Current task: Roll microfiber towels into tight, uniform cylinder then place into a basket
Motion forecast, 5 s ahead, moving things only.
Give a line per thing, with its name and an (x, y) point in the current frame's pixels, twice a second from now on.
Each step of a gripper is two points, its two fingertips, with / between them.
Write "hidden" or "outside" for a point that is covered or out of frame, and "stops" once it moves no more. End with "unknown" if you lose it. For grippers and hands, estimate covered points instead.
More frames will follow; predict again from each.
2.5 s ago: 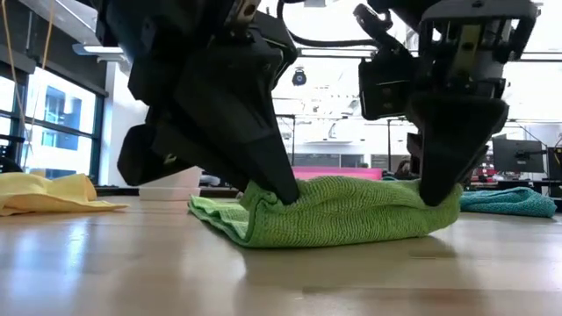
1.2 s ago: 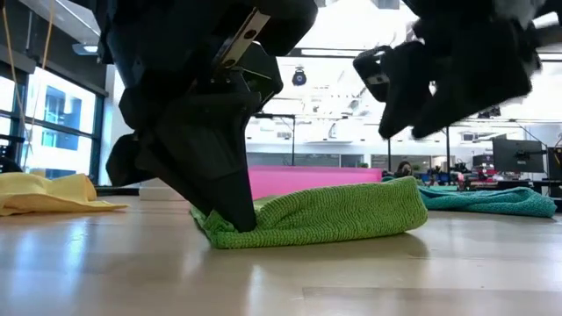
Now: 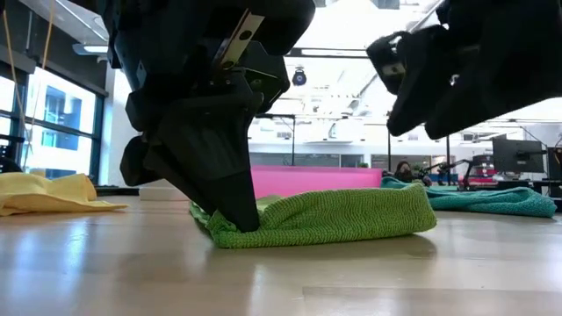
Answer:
green microfiber towel: (316, 218) (311, 220) (307, 221) (302, 222) (298, 220) (293, 210) (294, 219) (293, 222) (292, 221) (289, 232) (244, 225)
robot's left gripper: (251, 222)/(252, 222) (251, 222)/(252, 222) (251, 223)/(253, 222) (270, 216)/(275, 212) (273, 214)/(279, 208) (295, 110)/(297, 88) (278, 196)/(281, 198) (265, 234)/(267, 244) (251, 247)/(252, 248) (267, 253)/(268, 253) (188, 220)/(188, 219)
robot's right gripper: (426, 133)/(395, 131) (394, 201)/(374, 190) (398, 214)/(379, 203) (409, 237)/(383, 221) (414, 240)/(389, 226) (411, 242)/(389, 231) (405, 240)/(385, 230) (402, 238)/(383, 229) (398, 236)/(379, 227) (428, 233)/(401, 234) (361, 197)/(346, 201)

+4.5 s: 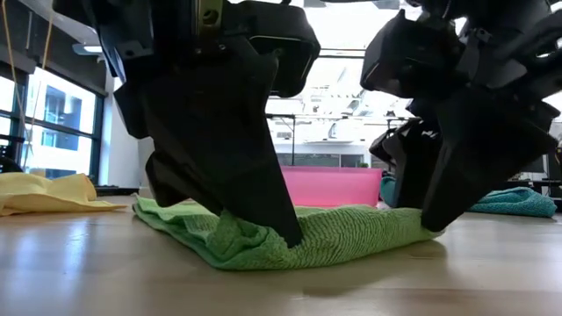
green microfiber towel: (289, 232) (244, 225) (244, 222) (250, 221) (249, 222) (259, 223) (266, 212) (259, 212) (260, 215) (256, 211) (249, 204)
robot's left gripper: (267, 253)/(268, 253) (188, 220)/(188, 219) (178, 226)/(178, 226) (201, 218)/(200, 217) (193, 218)/(192, 217) (183, 215)/(183, 214) (187, 179)/(187, 177) (185, 189)/(185, 187) (205, 200)/(206, 199) (197, 156)/(197, 131) (217, 101)/(210, 78)
robot's right gripper: (428, 233)/(401, 234) (361, 197)/(346, 201) (352, 195)/(325, 184) (365, 194)/(333, 179) (350, 239)/(325, 219) (374, 253)/(371, 252) (378, 231)/(378, 232) (350, 199)/(350, 199) (333, 232)/(333, 232) (332, 235)/(333, 235) (327, 231)/(327, 231)

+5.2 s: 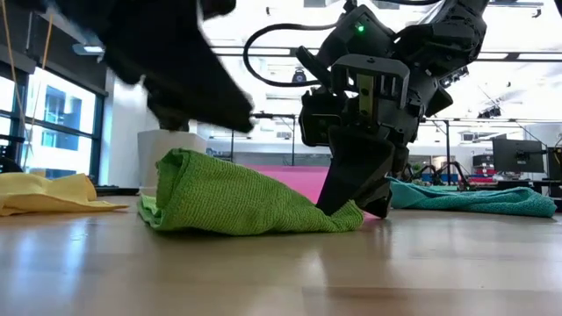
green microfiber towel: (246, 201) (249, 212) (253, 214) (258, 216) (258, 216) (258, 216) (258, 216) (254, 218) (251, 217) (250, 215) (247, 204)
robot's left gripper: (256, 119)/(256, 102) (212, 187)/(210, 179) (186, 233)/(185, 230) (163, 245)/(150, 244) (164, 245)/(148, 246) (163, 246)/(149, 246) (166, 246)/(154, 245) (174, 242)/(163, 240) stops
robot's right gripper: (325, 229)/(325, 230) (323, 228)/(323, 229) (318, 224)/(318, 225) (362, 119)/(338, 130) (358, 182)/(330, 169) (367, 192)/(319, 171) (374, 152)/(322, 135) (361, 215)/(316, 187) (339, 234)/(304, 206) (336, 225)/(311, 203) (340, 161)/(309, 146)

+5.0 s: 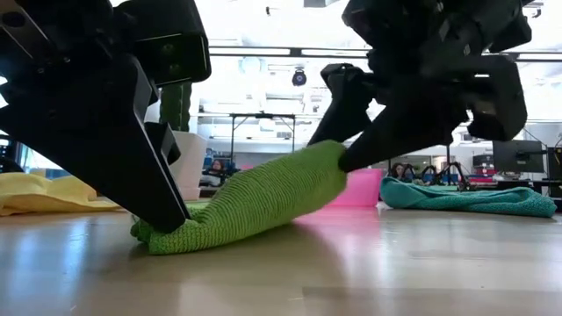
green microfiber towel: (247, 203) (255, 214) (249, 219) (247, 217) (250, 215) (249, 219) (246, 223) (247, 222) (269, 221) (282, 207) (290, 202)
robot's left gripper: (175, 242)/(165, 238) (179, 239)/(170, 234) (181, 237)/(173, 231) (181, 237)/(174, 231) (182, 237)/(175, 231) (185, 235)/(179, 229) (188, 233)/(181, 225) (187, 233)/(181, 224) (193, 217)/(187, 203) (220, 112)/(211, 81) (250, 126)/(246, 114)
robot's right gripper: (339, 162)/(310, 148) (366, 180)/(317, 164) (353, 228)/(311, 203) (341, 240)/(312, 219) (359, 190)/(324, 172) (367, 223)/(319, 195) (349, 231)/(315, 209) (331, 240)/(317, 230) (373, 254)/(372, 254) (380, 230)/(380, 231) (380, 229)/(380, 230)

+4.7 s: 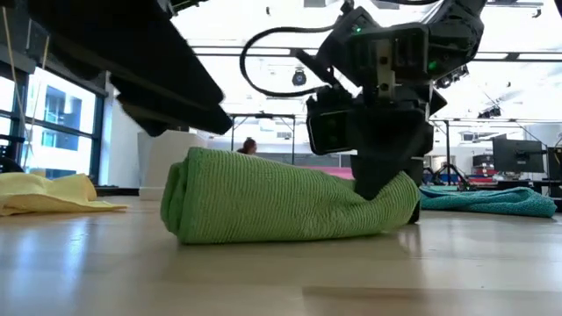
green microfiber towel: (287, 201) (292, 202) (299, 218) (300, 218) (301, 216) (301, 221) (296, 223) (300, 220) (327, 219) (332, 210) (316, 211)
robot's left gripper: (237, 109)/(231, 86) (262, 129)/(259, 118) (243, 212)/(239, 211) (235, 235)/(233, 236) (233, 238)/(231, 238) (234, 238)/(231, 238) (235, 237)/(233, 236) (244, 228)/(243, 222) (262, 138)/(259, 118) (269, 129)/(263, 120) (264, 139)/(252, 146)
robot's right gripper: (380, 222)/(380, 224) (375, 233)/(376, 234) (369, 231)/(369, 232) (368, 143)/(352, 165) (374, 176)/(343, 167) (397, 213)/(362, 201) (393, 256)/(361, 241) (380, 258)/(378, 257) (447, 250)/(446, 250) (412, 217)/(412, 218) (378, 218)/(378, 219)

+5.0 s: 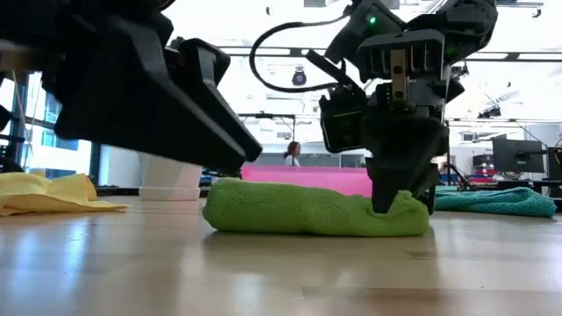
green microfiber towel: (316, 211) (324, 215) (331, 219) (337, 223) (342, 227) (356, 232) (353, 232) (341, 230) (352, 224) (382, 216) (406, 210)
robot's left gripper: (264, 139)/(252, 146) (249, 151)/(232, 165) (263, 159)/(244, 167) (245, 206)/(209, 216) (227, 253)/(195, 255) (235, 244)/(216, 228) (233, 247)/(220, 224) (230, 248)/(216, 223) (258, 171)/(228, 118) (271, 108)/(225, 70) (316, 124)/(315, 135)
robot's right gripper: (378, 218)/(378, 219) (412, 243)/(411, 243) (433, 252)/(432, 253) (437, 251)/(435, 252) (456, 209)/(421, 217) (524, 167)/(443, 156) (500, 261)/(426, 221) (452, 258)/(422, 239) (475, 261)/(474, 261) (460, 172)/(460, 172) (505, 202)/(505, 202)

